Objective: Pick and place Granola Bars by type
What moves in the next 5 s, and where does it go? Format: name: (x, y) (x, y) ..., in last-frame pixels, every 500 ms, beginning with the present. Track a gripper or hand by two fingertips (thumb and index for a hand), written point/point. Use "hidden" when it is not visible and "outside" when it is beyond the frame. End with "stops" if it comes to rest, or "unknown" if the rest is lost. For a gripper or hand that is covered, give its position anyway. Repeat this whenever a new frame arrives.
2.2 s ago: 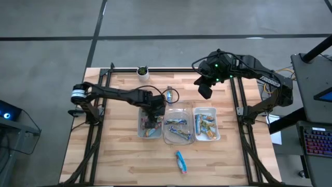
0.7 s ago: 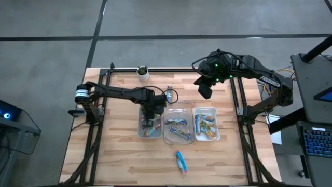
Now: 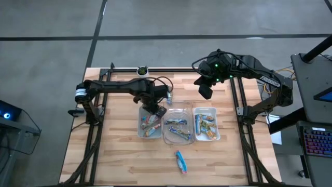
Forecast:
robot's left gripper: (153, 114)/(154, 114) (149, 120)/(150, 120) (148, 120)/(152, 121) (153, 115)/(153, 115) (160, 89)/(160, 89) (155, 79)/(155, 79) (155, 76)/(155, 76) (155, 77)/(155, 77) (150, 77)/(150, 77) (148, 77)/(148, 77) (147, 77)/(147, 77)
robot's right gripper: (194, 84)/(194, 84) (194, 84)/(194, 84) (194, 84)/(194, 84) (194, 84)/(194, 84) (193, 83)/(193, 83) (189, 81)/(189, 81) (183, 78)/(183, 78) (176, 70)/(176, 70) (170, 76)/(170, 76) (167, 85)/(171, 84) (166, 92)/(175, 90)

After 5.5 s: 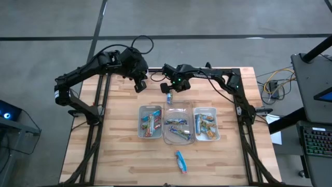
blue and silver granola bar: (170, 96) (170, 96) (170, 96) (170, 96) (170, 96) (170, 96) (170, 96) (173, 96) (175, 96) (177, 97) (178, 96)
passer-by's hand: outside outside outside outside outside outside outside outside outside (32, 93)/(38, 94) (19, 44)/(25, 48)
robot's right gripper: (167, 94)/(176, 93) (167, 93)/(177, 92) (167, 93)/(177, 92) (166, 93)/(176, 92) (165, 88)/(175, 87) (167, 92)/(177, 91) (167, 94)/(177, 91) (168, 94)/(178, 91) (169, 95)/(179, 92) (179, 97)/(188, 91) (176, 98)/(184, 93)

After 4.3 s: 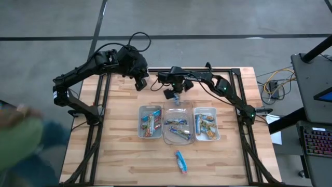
blue and silver granola bar: (176, 97) (178, 97) (178, 96) (179, 94) (180, 91) (180, 88) (177, 100) (175, 109) (176, 114) (177, 120) (177, 121)
passer-by's hand: (36, 115)/(43, 115) (26, 59)/(31, 62) (7, 23)/(15, 26) outside outside outside outside outside outside outside outside
robot's right gripper: (175, 97)/(185, 92) (177, 98)/(186, 92) (176, 97)/(183, 94) (179, 96)/(181, 95) (179, 91)/(180, 90) (179, 84)/(179, 83) (178, 102)/(178, 101) (176, 108)/(176, 108) (179, 112)/(179, 111) (180, 117)/(179, 112) (180, 122)/(180, 117)

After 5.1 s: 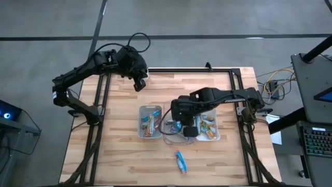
passer-by's hand: outside outside outside outside outside (12, 14)/(12, 20) outside outside outside (278, 26)/(281, 30) outside
robot's left gripper: (147, 76)/(147, 76) (151, 90)/(151, 90) (145, 124)/(145, 124) (158, 135)/(158, 135) (170, 140)/(170, 140) (176, 155)/(176, 155) (177, 160)/(177, 160) (187, 157)/(187, 157) (187, 166)/(187, 166) (184, 165)/(183, 166) (185, 164)/(182, 166)
robot's right gripper: (181, 123)/(181, 120) (177, 126)/(177, 126) (181, 116)/(181, 116) (199, 117)/(199, 117) (211, 123)/(211, 123) (208, 125)/(208, 125) (206, 123)/(206, 123) (208, 120)/(208, 120) (207, 117)/(207, 117) (207, 115)/(207, 115) (207, 114)/(207, 114)

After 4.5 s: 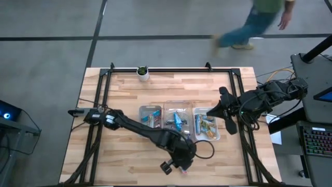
blue granola bar with red ends: (181, 162) (181, 162) (181, 162) (181, 162) (181, 162) (181, 162) (181, 162) (181, 162) (183, 161) (181, 148) (168, 126)
robot's left gripper: (184, 165)/(183, 166) (185, 164)/(182, 166) (188, 159)/(181, 164) (182, 157)/(176, 160) (183, 157)/(177, 159) (184, 161)/(178, 163) (184, 159)/(178, 161) (181, 160)/(178, 161) (184, 161)/(183, 162) (184, 143)/(182, 145) (165, 120)/(164, 123)

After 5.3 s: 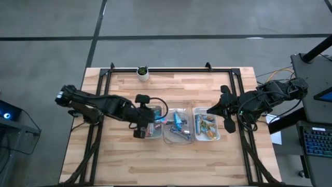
robot's left gripper: (153, 117)/(153, 120) (149, 120)/(149, 122) (149, 119)/(149, 121) (151, 114)/(151, 116) (150, 120)/(152, 120) (148, 121)/(150, 121) (145, 122)/(148, 122) (149, 122)/(152, 123) (156, 122)/(156, 122) (163, 118)/(163, 119) (158, 114)/(158, 114)

